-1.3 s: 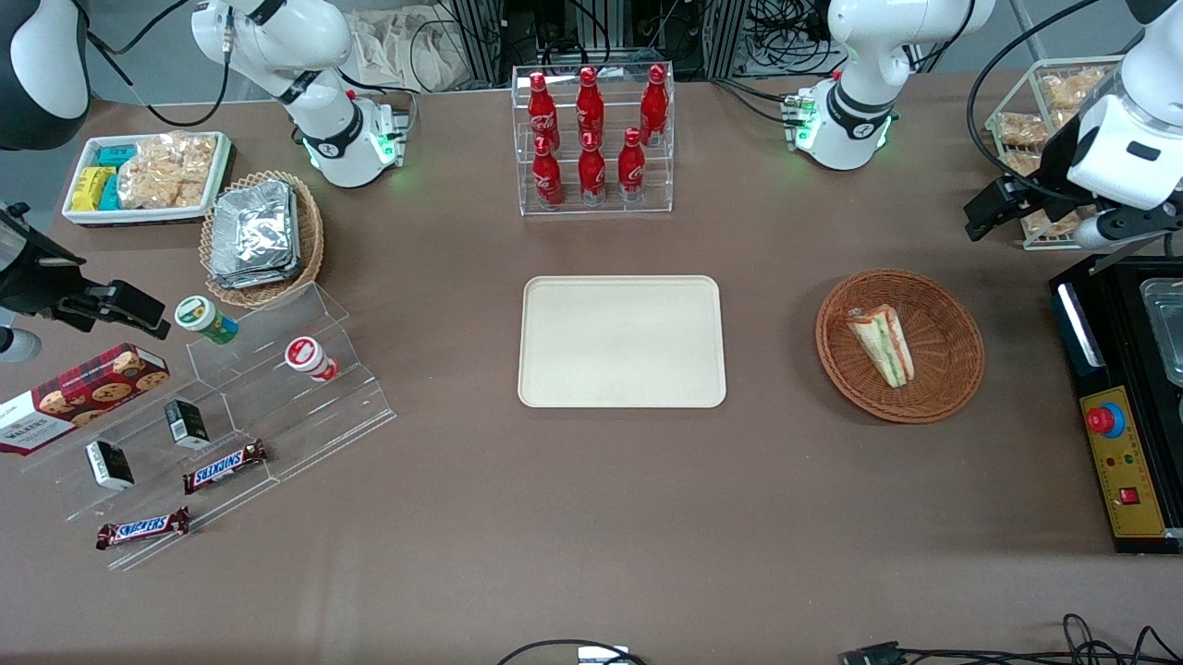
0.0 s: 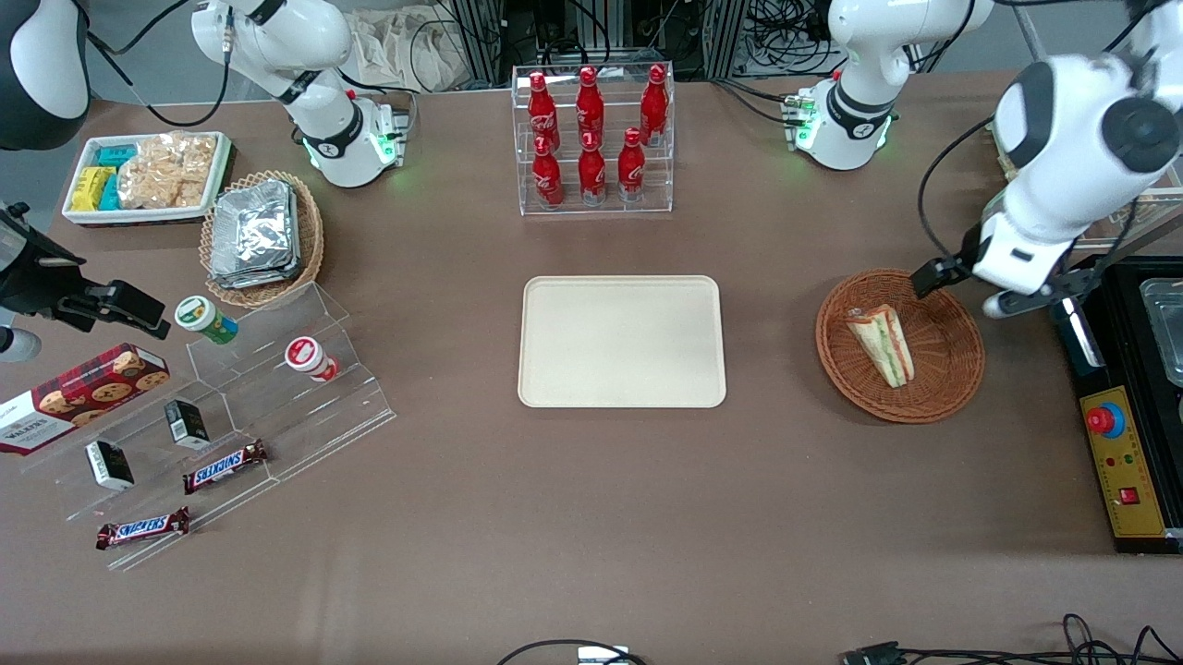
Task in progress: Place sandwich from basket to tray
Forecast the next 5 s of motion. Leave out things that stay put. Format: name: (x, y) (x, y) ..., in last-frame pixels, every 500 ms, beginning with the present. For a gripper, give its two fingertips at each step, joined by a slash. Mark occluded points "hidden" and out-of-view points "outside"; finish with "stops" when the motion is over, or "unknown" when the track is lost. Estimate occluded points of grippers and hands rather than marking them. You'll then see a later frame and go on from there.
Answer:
wrapped triangular sandwich: (884, 344) (889, 334) (895, 325) (900, 316) (953, 259) (812, 274) hidden (697, 340) (692, 341) (685, 342) (678, 344)
gripper: (919, 293)/(975, 276) (874, 340)/(920, 324) (866, 347)/(896, 336) (892, 314)/(906, 309) (965, 247)/(975, 244) (815, 267)/(825, 264) (678, 303)/(687, 300) (682, 330)/(690, 329) (673, 335)/(681, 335) (670, 332)/(697, 333) (701, 321)/(758, 318)

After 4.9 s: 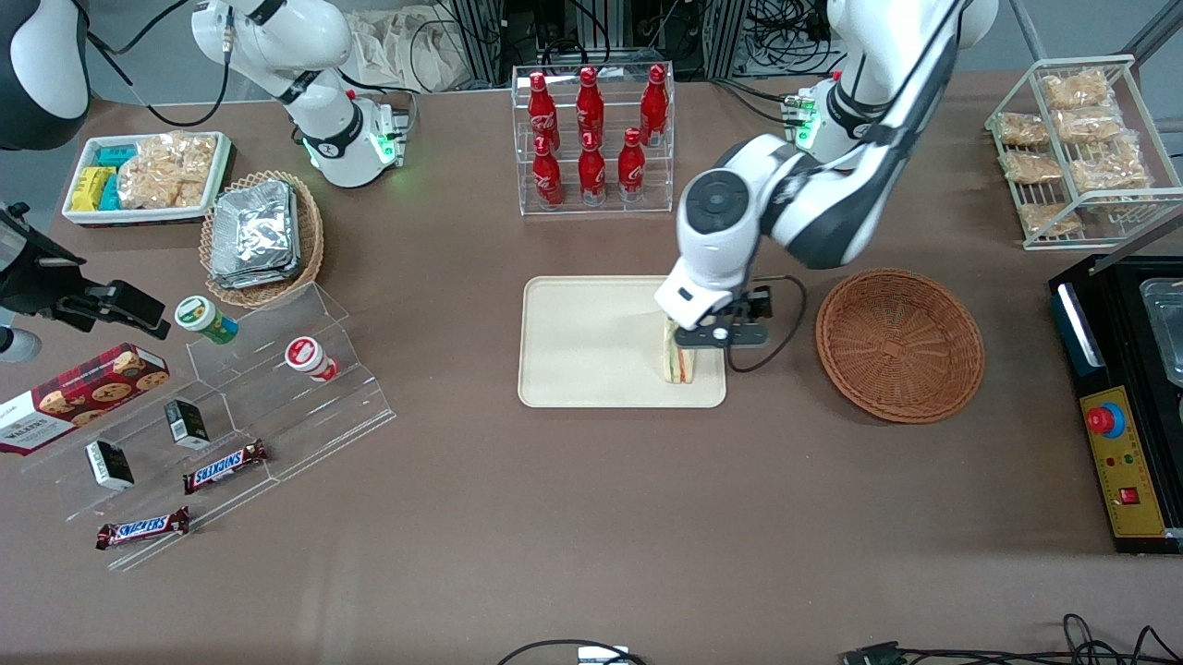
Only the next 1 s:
gripper: (692, 323)/(747, 321) (829, 307)/(901, 301) (971, 290)/(1047, 277)

